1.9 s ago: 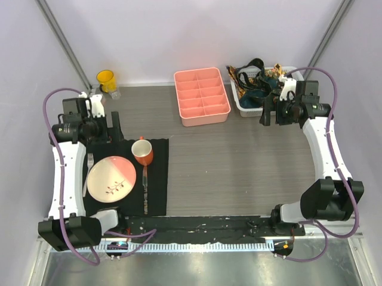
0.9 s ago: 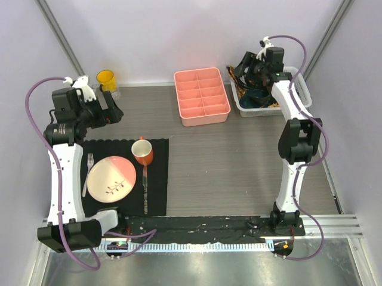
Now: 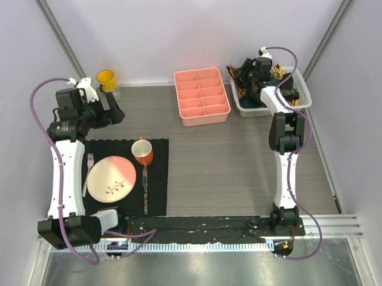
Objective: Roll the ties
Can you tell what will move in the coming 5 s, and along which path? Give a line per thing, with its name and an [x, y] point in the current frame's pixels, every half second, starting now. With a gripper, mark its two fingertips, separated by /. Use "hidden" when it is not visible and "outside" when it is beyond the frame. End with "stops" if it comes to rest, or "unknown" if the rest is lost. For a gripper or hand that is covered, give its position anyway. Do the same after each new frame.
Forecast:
dark floral patterned tie: [261, 81] [261, 81] [262, 81] [265, 76] [275, 54] [283, 65] [276, 119] [222, 149] stops
robot's left gripper: [103, 118]/[124, 114] [103, 119]/[124, 114] [104, 119]/[125, 115] [103, 116]/[124, 112] [95, 114]/[119, 111] [94, 111]/[119, 116] [102, 127]/[125, 138] [111, 135]/[129, 149] [182, 139]/[186, 161] [238, 139]/[245, 158] [238, 149]/[244, 163]
robot's right gripper: [235, 74]/[244, 77] [235, 76]/[242, 79] [239, 72]/[239, 72] [246, 66]/[246, 66] [285, 4]/[285, 4] [311, 18]/[311, 18] [253, 90]/[253, 90] [218, 132]/[229, 128] [267, 155]/[279, 150] [293, 165]/[304, 166] [295, 160]/[305, 162]

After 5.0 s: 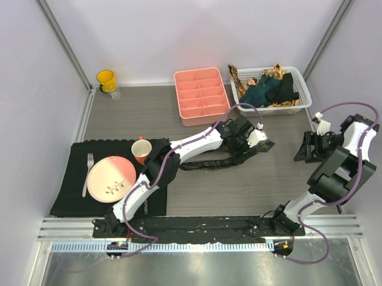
dark floral patterned tie: [222, 149] [218, 150] [209, 147] [208, 148] [217, 156] [237, 177] [233, 176] [229, 174] [226, 173] stops
robot's left gripper: [238, 150]/[243, 163] [223, 168]/[223, 168] [178, 175]/[178, 175] [173, 172]/[173, 172] [172, 169]/[172, 169] [169, 167]/[169, 167] [158, 184]/[146, 198] [187, 160]/[182, 181] [202, 159]/[202, 176] [203, 161]/[209, 176] [202, 164]/[210, 174]
robot's right gripper: [295, 160]/[305, 162] [288, 160]/[300, 159] [235, 154]/[244, 141] [212, 156]/[217, 143] [217, 146]/[217, 146] [257, 180]/[257, 180] [257, 177]/[257, 177] [254, 176]/[254, 176] [258, 157]/[264, 150] [282, 188]/[298, 175] [281, 197]/[293, 186]

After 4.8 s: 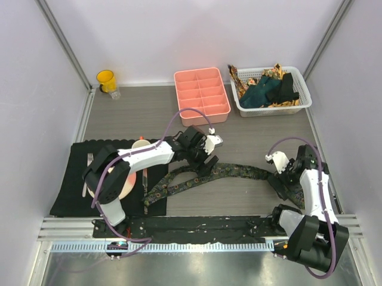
dark floral patterned tie: [224, 173] [224, 176] [221, 176] [220, 175] [220, 176] [219, 176] [218, 178] [217, 179] [216, 179] [215, 179] [212, 176]
robot's left gripper: [202, 162]/[210, 175] [202, 171]/[203, 173] [202, 172]/[202, 172] [201, 172]/[202, 172] [201, 173]/[201, 173] [196, 163]/[200, 170] [240, 150]/[240, 169] [269, 165]/[268, 185] [276, 171]/[274, 182] [274, 174]/[274, 175] [267, 157]/[267, 158]
robot's right gripper: [280, 196]/[295, 183] [292, 182]/[292, 182] [294, 173]/[294, 172] [300, 154]/[308, 146] [299, 165]/[304, 150] [293, 159]/[293, 159] [292, 167]/[292, 167] [288, 178]/[288, 178] [283, 178]/[283, 178] [281, 171]/[284, 166] [285, 163]/[293, 156]

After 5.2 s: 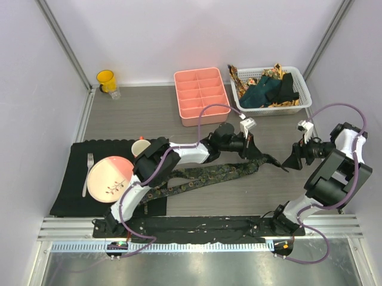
dark floral patterned tie: [211, 175] [211, 175] [211, 175] [214, 175] [221, 175] [226, 174] stops
robot's left gripper: [264, 156]/[264, 156] [261, 153]/[261, 153] [260, 154]/[260, 154] [262, 156]/[262, 156] [250, 148]/[259, 152] [230, 148]/[238, 159] [196, 157]/[198, 172] [178, 163]/[181, 177] stops
robot's right gripper: [283, 165]/[291, 157] [279, 170]/[287, 159] [278, 167]/[286, 155] [280, 157]/[280, 156] [294, 168]/[294, 168] [309, 175]/[310, 175] [308, 154]/[318, 155] [268, 166]/[273, 165] [266, 170]/[274, 170] [267, 171]/[274, 171] [272, 172]/[272, 172]

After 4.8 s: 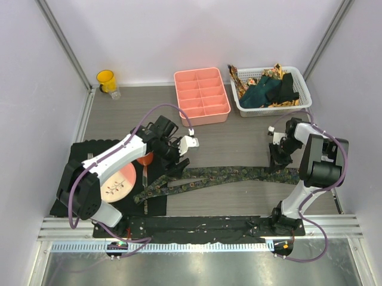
dark floral patterned tie: [226, 175] [229, 177] [233, 179] [238, 182] [243, 183] [248, 182] [260, 179] [268, 176] stops
robot's left gripper: [179, 163]/[182, 177] [175, 165]/[177, 179] [164, 177]/[163, 194] [160, 187]/[159, 191] [163, 166]/[163, 167] [162, 167]/[164, 184] [167, 147]/[174, 166] [170, 142]/[179, 159] [197, 162]/[199, 182] [205, 178]/[205, 188] [194, 178]/[192, 196]
robot's right gripper: [271, 172]/[271, 172] [285, 171]/[285, 171] [290, 183]/[290, 183] [294, 185]/[294, 185] [300, 187]/[300, 187] [303, 186]/[303, 186] [322, 174]/[322, 174] [328, 165]/[330, 165] [326, 156]/[335, 155] [323, 160]/[332, 159] [314, 168]/[321, 168]

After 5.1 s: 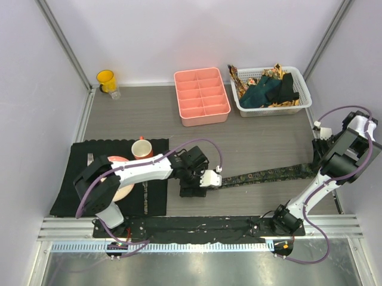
dark floral patterned tie: [269, 175] [265, 176] [263, 169] [263, 165] stops
robot's left gripper: [194, 178]/[192, 196] [207, 175]/[208, 193] [203, 170]/[204, 178] [200, 163]/[201, 176] [194, 135]/[201, 157] [191, 148]/[196, 168] [192, 160]/[193, 178] [187, 169]/[187, 178] [181, 142]/[185, 164] [175, 160]/[176, 170] [178, 160]/[179, 175]
robot's right gripper: [313, 169]/[320, 169] [303, 178]/[308, 179] [299, 173]/[304, 175] [298, 169]/[304, 170] [307, 132]/[326, 129] [245, 145]/[255, 143] [245, 172]/[252, 157] [247, 174]/[252, 161] [231, 145]/[240, 138] [202, 158]/[202, 158] [197, 168]/[197, 168]

